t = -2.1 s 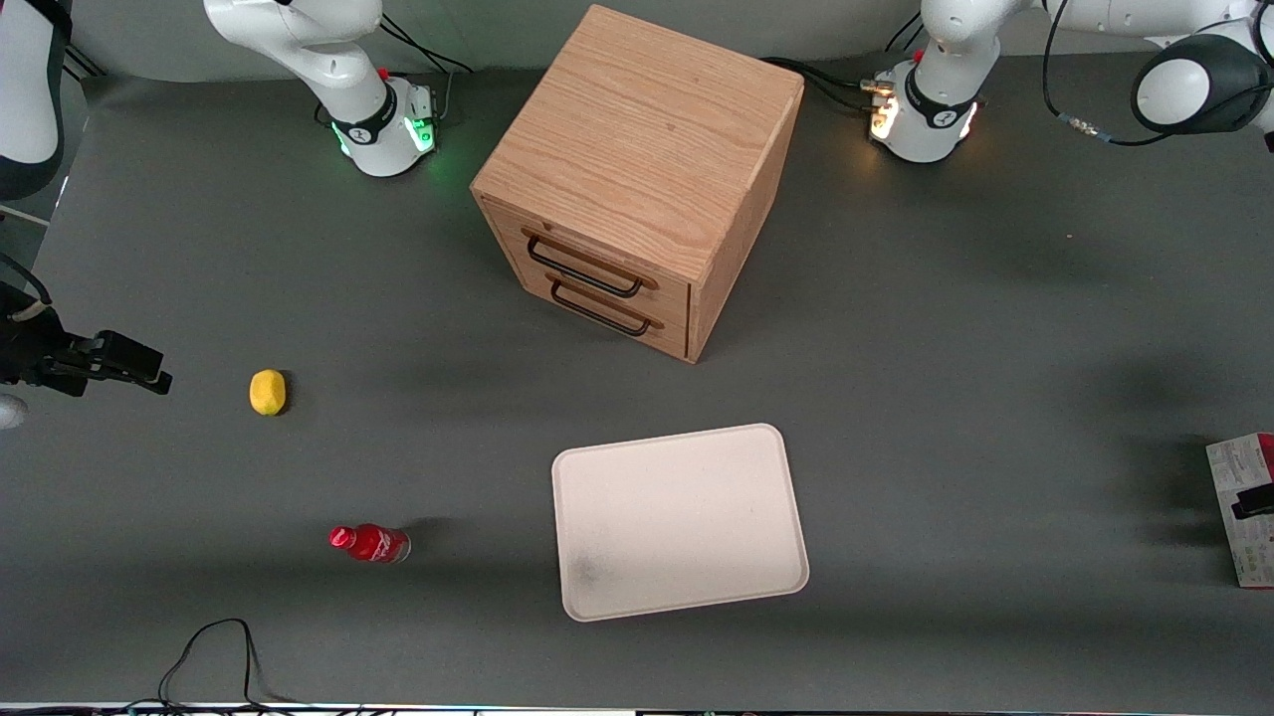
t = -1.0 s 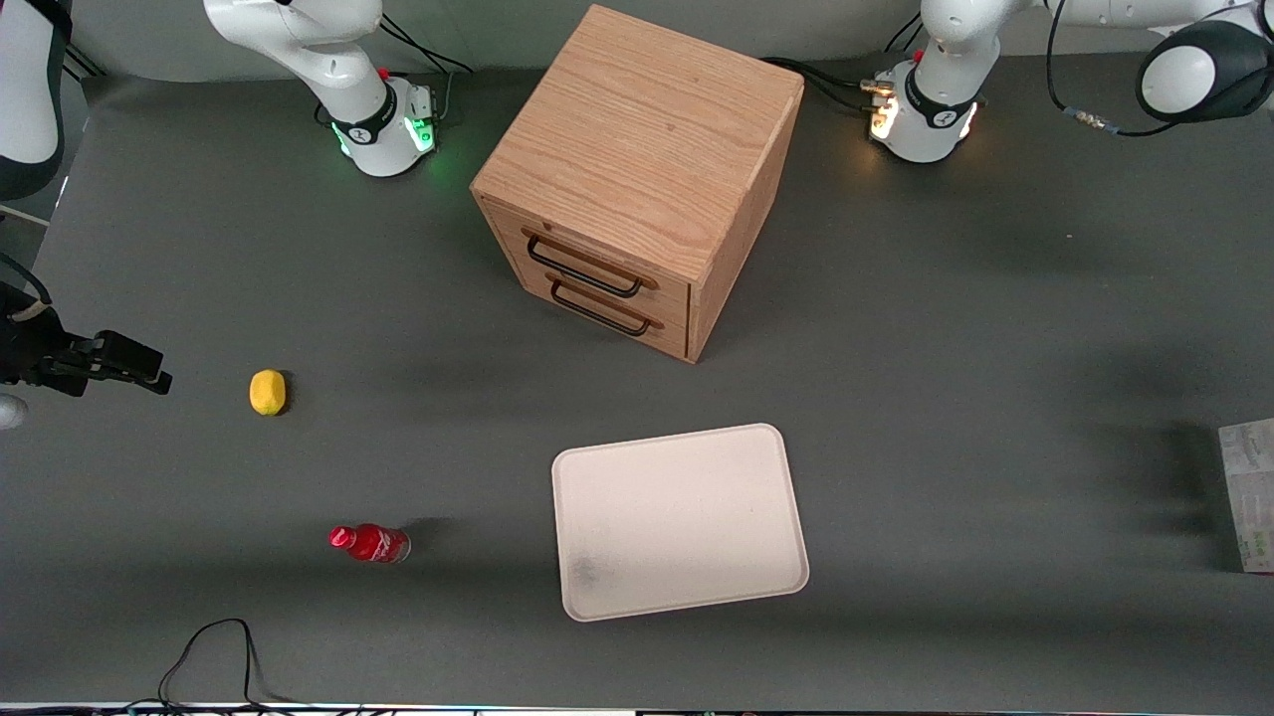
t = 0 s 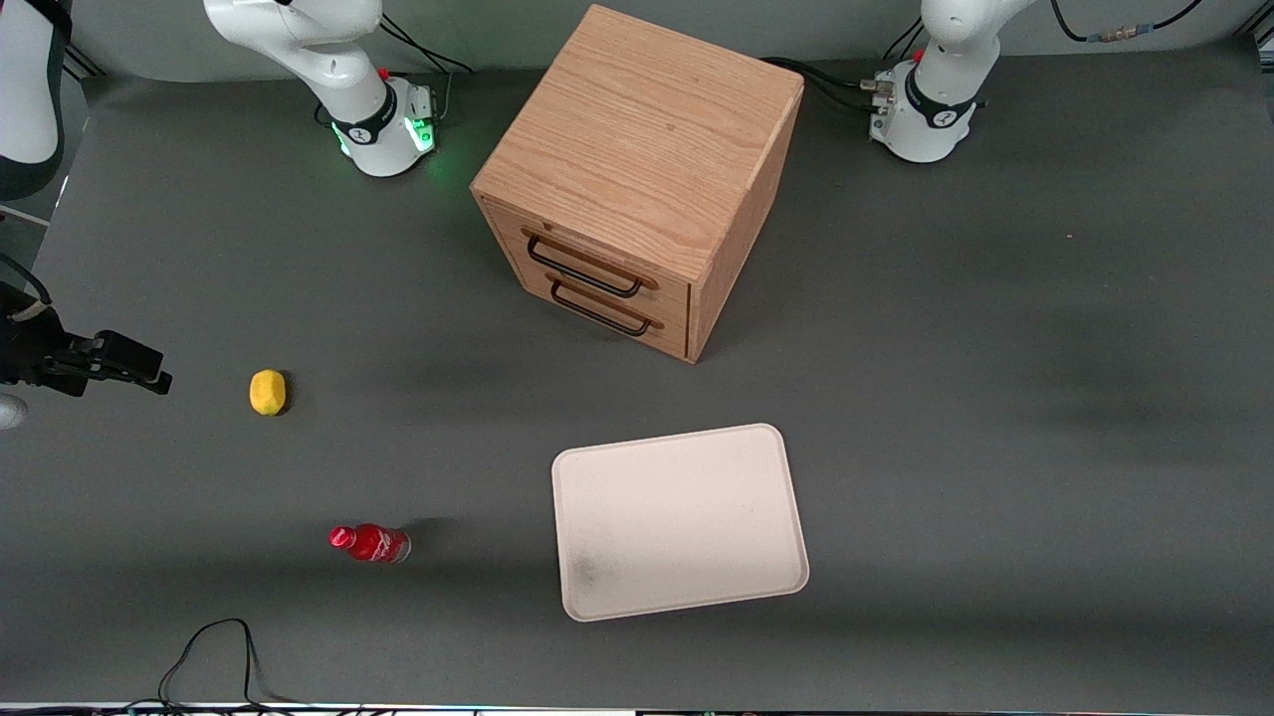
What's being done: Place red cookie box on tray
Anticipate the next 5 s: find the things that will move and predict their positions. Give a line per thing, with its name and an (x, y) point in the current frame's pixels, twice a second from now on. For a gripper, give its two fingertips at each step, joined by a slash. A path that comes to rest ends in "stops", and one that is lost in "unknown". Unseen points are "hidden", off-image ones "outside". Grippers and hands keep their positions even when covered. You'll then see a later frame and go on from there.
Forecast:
red and white cookie box: hidden hidden (1131, 415) (958, 403) (843, 367) (802, 387) (794, 444) (786, 483) (779, 497) stops
right gripper: outside outside (1125, 413)/(1139, 407) (940, 400)/(959, 396) (812, 357)/(838, 355) (766, 375)/(797, 373) (763, 437)/(794, 433) (759, 479)/(792, 475) (756, 493)/(789, 489) (753, 497)/(791, 492) (746, 495)/(808, 486)

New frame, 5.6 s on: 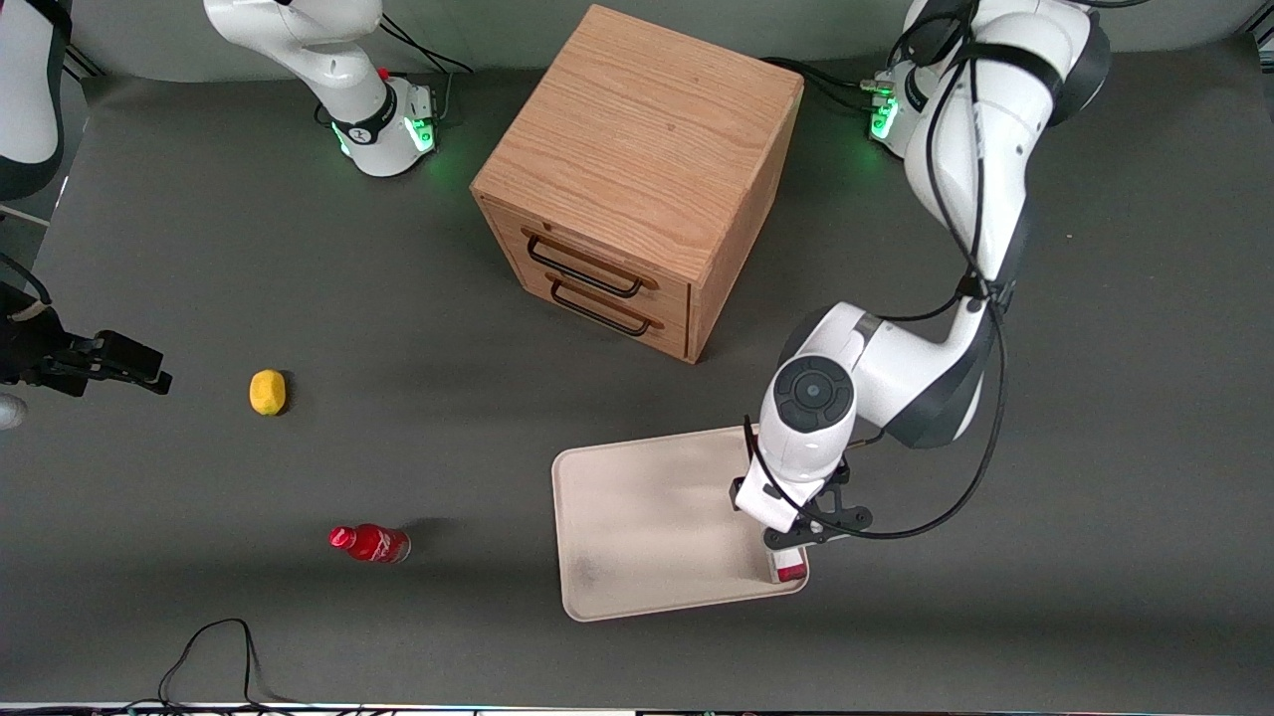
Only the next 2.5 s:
right gripper: (739, 493)/(826, 479) (828, 418)/(885, 405) (1039, 337)/(1033, 305) (1153, 281)/(1154, 244) stops

